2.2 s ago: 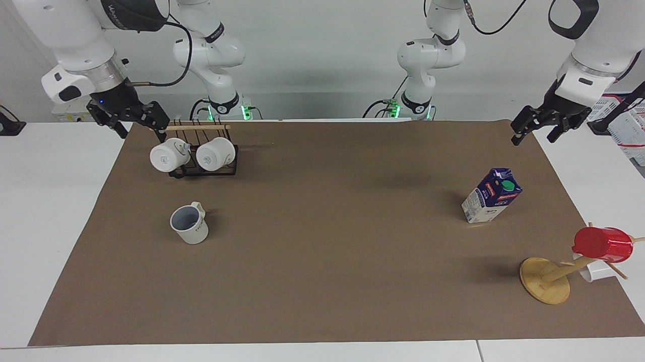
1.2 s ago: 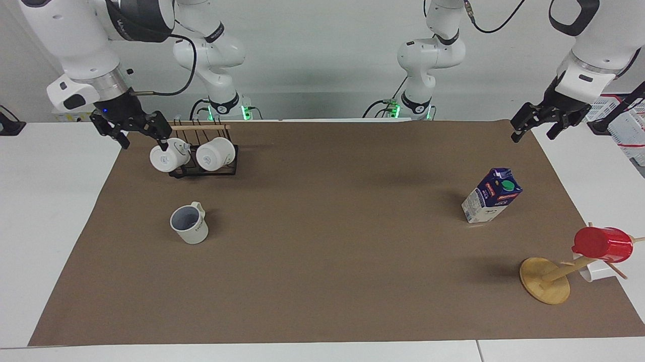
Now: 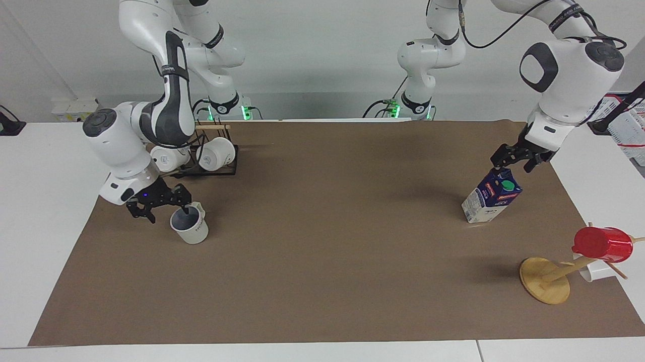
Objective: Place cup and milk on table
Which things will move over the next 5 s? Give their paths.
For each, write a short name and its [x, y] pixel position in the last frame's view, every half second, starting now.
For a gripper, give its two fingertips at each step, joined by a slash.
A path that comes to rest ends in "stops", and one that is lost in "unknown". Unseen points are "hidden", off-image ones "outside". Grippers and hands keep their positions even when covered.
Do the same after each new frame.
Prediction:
white mug: [190, 223] [190, 223] [192, 221] [214, 212] [266, 202] [304, 199] [313, 203] [311, 206] stops
blue and white milk carton: [491, 197] [491, 197] [491, 197] [491, 197] [498, 191] [474, 190] [424, 191] [395, 194] [376, 198] [359, 198] [348, 198]
robot's left gripper: [497, 173]/[527, 170] [493, 187]/[521, 183] [491, 189]/[519, 184] [498, 190]/[510, 188] [507, 182]/[520, 180] [484, 178]/[498, 175] [424, 178]/[438, 175] [389, 181]/[402, 179] [372, 187]/[385, 184] [358, 188]/[371, 185] [341, 185]/[354, 182]
robot's right gripper: [155, 221]/[186, 212] [160, 225]/[186, 217] [178, 223]/[180, 223] [192, 215]/[194, 214] [253, 204]/[255, 204] [295, 199]/[297, 199] [301, 206]/[302, 206] [297, 208]/[301, 206] [248, 209]/[277, 204] [176, 178]/[211, 179] [143, 143]/[178, 147]

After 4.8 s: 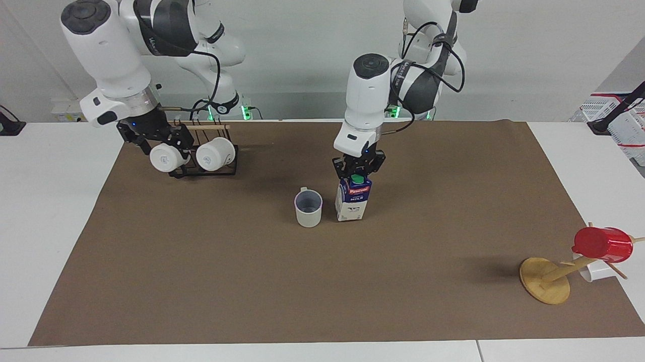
robot's left gripper: [349, 186]/[362, 183] [342, 188]/[355, 185] [342, 190]/[366, 185] [372, 172]/[402, 164] [467, 162]/[499, 157] [506, 145]/[539, 143] [510, 130]/[543, 128] stops
robot's right gripper: [150, 153]/[185, 157] [123, 135]/[160, 138] [123, 136]/[160, 139] [125, 135]/[162, 138] stops

